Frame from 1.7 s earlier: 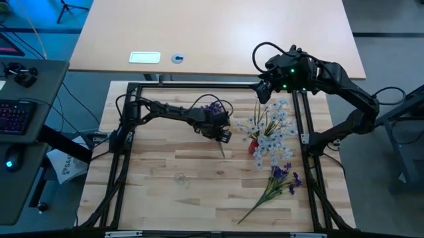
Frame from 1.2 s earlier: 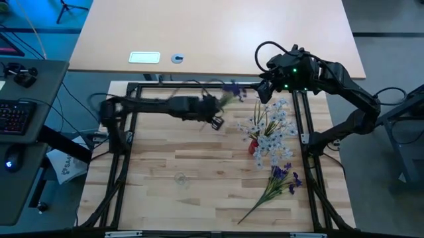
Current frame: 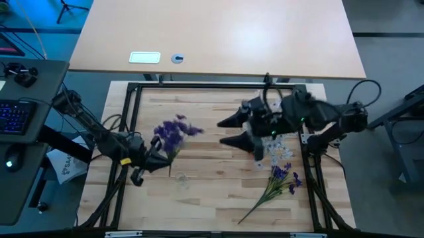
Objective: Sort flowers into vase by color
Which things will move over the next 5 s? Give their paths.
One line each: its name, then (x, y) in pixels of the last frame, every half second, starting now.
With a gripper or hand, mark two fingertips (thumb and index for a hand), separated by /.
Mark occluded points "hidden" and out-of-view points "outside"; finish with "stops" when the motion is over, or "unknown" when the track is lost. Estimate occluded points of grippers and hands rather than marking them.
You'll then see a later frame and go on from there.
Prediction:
purple flower bunch: (175, 139) (180, 148) (180, 143) (187, 163) (190, 163) (179, 172) stops
robot's left gripper: (171, 163)/(171, 163) (168, 157)/(168, 157) (178, 164)/(178, 164) (180, 176)/(180, 176) (181, 174)/(180, 176) (178, 172)/(175, 180) (161, 137)/(158, 146) (173, 111)/(173, 121) (179, 107)/(178, 114) (183, 114)/(180, 121) (179, 114)/(176, 121)
robot's right gripper: (220, 139)/(218, 125) (211, 146)/(209, 131) (211, 146)/(208, 132) (210, 141)/(207, 127) (209, 136)/(207, 123) (208, 136)/(207, 123) (209, 138)/(207, 124) (224, 165)/(221, 154) (263, 210)/(275, 202) (257, 214)/(271, 213) (250, 206)/(262, 207)

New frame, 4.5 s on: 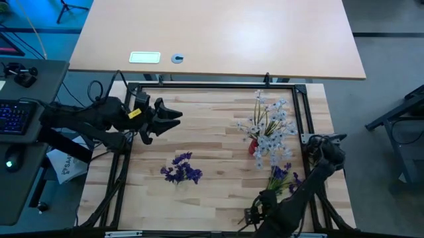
purple flower bunch: (181, 172) (181, 172) (181, 172) (181, 172) (181, 172) (181, 172) (181, 172) (180, 171) (178, 169) (175, 166) (175, 163)
purple flower bunch: (275, 188) (275, 187) (271, 184) (263, 181) (240, 210) (206, 217) (187, 207) (174, 196) (165, 187) (156, 178) (156, 173)
robot's left gripper: (183, 114)/(180, 121) (179, 114)/(176, 121) (179, 112)/(177, 119) (179, 111)/(177, 118) (178, 109)/(175, 115) (159, 100)/(151, 107) (144, 97)/(135, 104) (144, 98)/(136, 105) stops
robot's right gripper: (257, 214)/(271, 213) (250, 206)/(262, 207) (252, 201)/(263, 201) (264, 206)/(265, 206) outside outside (196, 197)/(196, 197) (173, 198)/(173, 198) (167, 184)/(167, 184) (169, 178)/(169, 178) (169, 177)/(169, 175)

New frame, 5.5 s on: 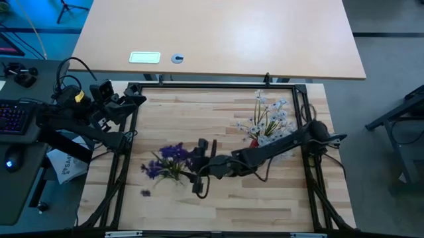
white flower bouquet: (269, 131) (269, 131) (269, 131) (269, 131) (269, 131) (269, 131) (269, 131) (269, 131) (269, 131) (269, 129) (266, 122)
robot's left gripper: (146, 99)/(138, 106) (147, 96)/(141, 104) (164, 92)/(164, 102) (173, 102)/(173, 102) (166, 117)/(166, 117) (167, 126)/(167, 126) stops
robot's right gripper: (177, 171)/(179, 157) (195, 163)/(197, 145) (226, 135)/(228, 126) (255, 137)/(255, 137) (260, 139)/(260, 139) (266, 150)/(266, 150) (283, 181)/(283, 181) (263, 182)/(263, 182) (256, 163)/(256, 163) (252, 149)/(252, 149) (251, 137)/(251, 137)

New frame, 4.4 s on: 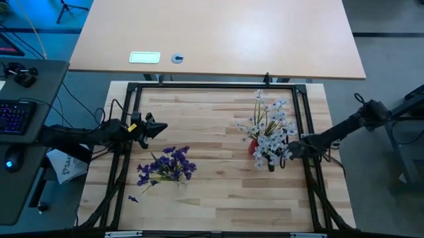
white flower bouquet: (269, 131) (267, 124) (265, 121) stops
red vase: (255, 146) (254, 140) stops
robot's left gripper: (168, 126)/(168, 126) (168, 126)/(168, 126) (168, 126)/(168, 126) (168, 126)/(168, 126) (168, 126)/(168, 126) (168, 126)/(168, 126) (164, 124)/(164, 124) (167, 131)/(167, 131) (167, 131)/(167, 131) (166, 143)/(166, 143) (166, 144)/(166, 144)
robot's right gripper: (253, 151)/(253, 151) (251, 139)/(251, 139) (251, 150)/(251, 150) (259, 152)/(259, 152) (262, 148)/(262, 148) (261, 152)/(261, 152) (270, 146)/(270, 146) (270, 149)/(270, 149) stops

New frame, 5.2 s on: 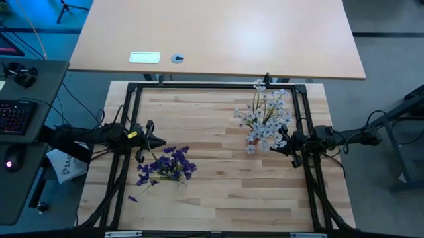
human hand: outside outside (1, 180)/(19, 166) (0, 160)/(11, 150) (0, 155)/(9, 146) stops

